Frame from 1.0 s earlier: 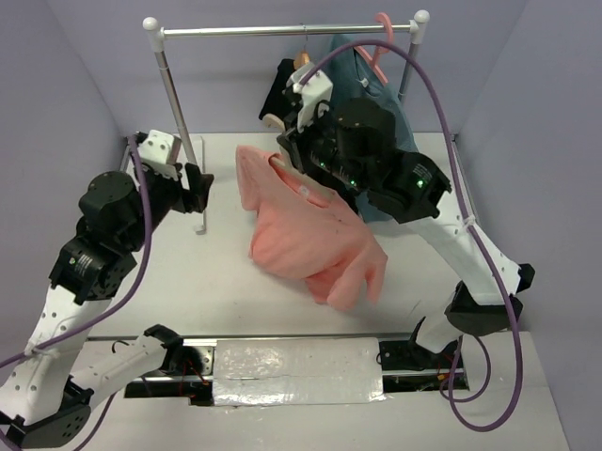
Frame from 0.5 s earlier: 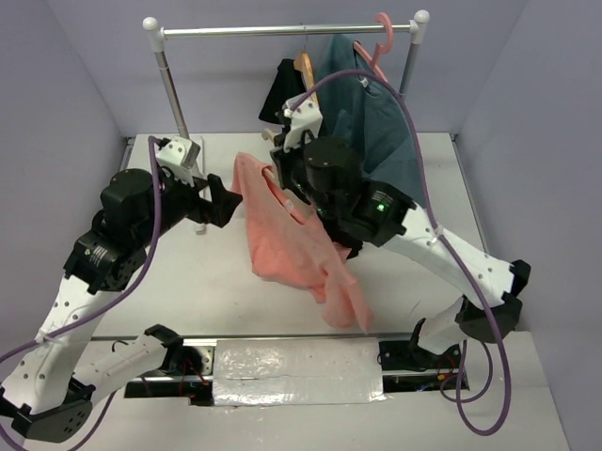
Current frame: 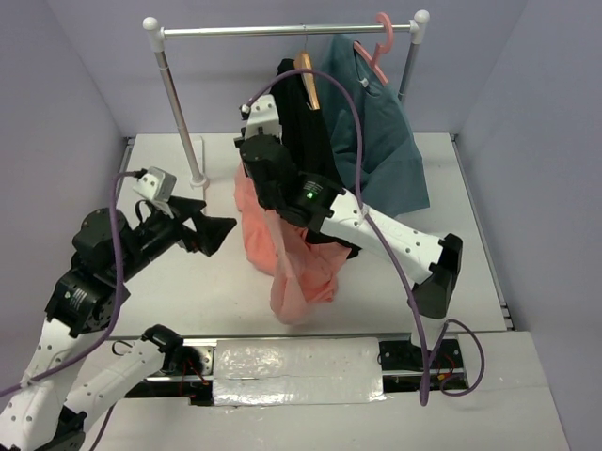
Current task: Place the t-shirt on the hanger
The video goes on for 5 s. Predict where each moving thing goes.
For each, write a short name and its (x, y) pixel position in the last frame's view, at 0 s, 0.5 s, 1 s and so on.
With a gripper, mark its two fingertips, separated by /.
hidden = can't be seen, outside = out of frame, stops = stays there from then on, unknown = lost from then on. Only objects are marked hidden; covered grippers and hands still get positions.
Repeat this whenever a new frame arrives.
salmon pink t-shirt: (288, 246) (284, 241) (282, 238) (279, 238) (275, 241) (270, 242) (263, 232) (242, 209) (251, 183) (250, 178) (252, 175)
beige plastic hanger: (263, 192) (253, 182) (248, 179) (247, 179) (249, 179) (248, 176) (232, 158) (201, 115) (215, 77) (216, 73) (223, 75)
robot's left gripper: (206, 202)/(236, 218) (216, 230)/(242, 242) (218, 232)/(242, 238) (234, 228)/(248, 231) (237, 233)/(240, 233) (233, 227)/(236, 227) (218, 222)/(221, 223) (194, 174)/(198, 174) (201, 136)/(205, 137) (207, 125)/(211, 126) (189, 122)/(230, 126)
robot's right gripper: (253, 142)/(255, 142) (250, 135)/(252, 135) (245, 138)/(247, 138) (244, 141)/(246, 141) (239, 144)/(245, 144) (239, 124)/(277, 127) (303, 110)/(345, 118) (414, 114)/(447, 128) (403, 153)/(434, 160) stops

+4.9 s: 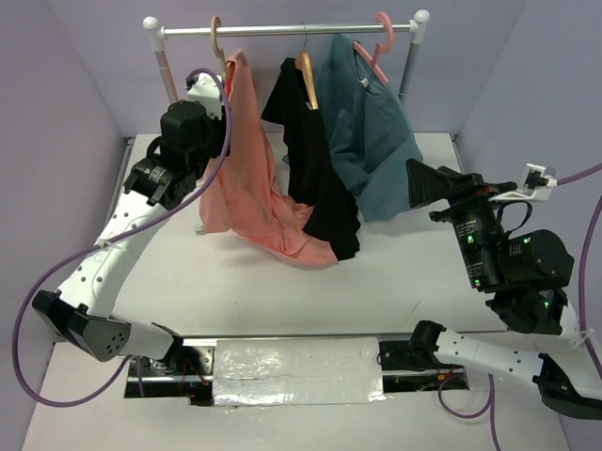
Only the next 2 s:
robot's left gripper: (201, 127)/(227, 130) (174, 123)/(220, 128) (257, 227)/(288, 245) (254, 232)/(284, 250) (250, 230)/(282, 246)
robot's right gripper: (404, 156)/(434, 163) (374, 183)/(407, 185) (360, 222)/(393, 224) (359, 228)/(392, 229) (363, 232)/(394, 230)

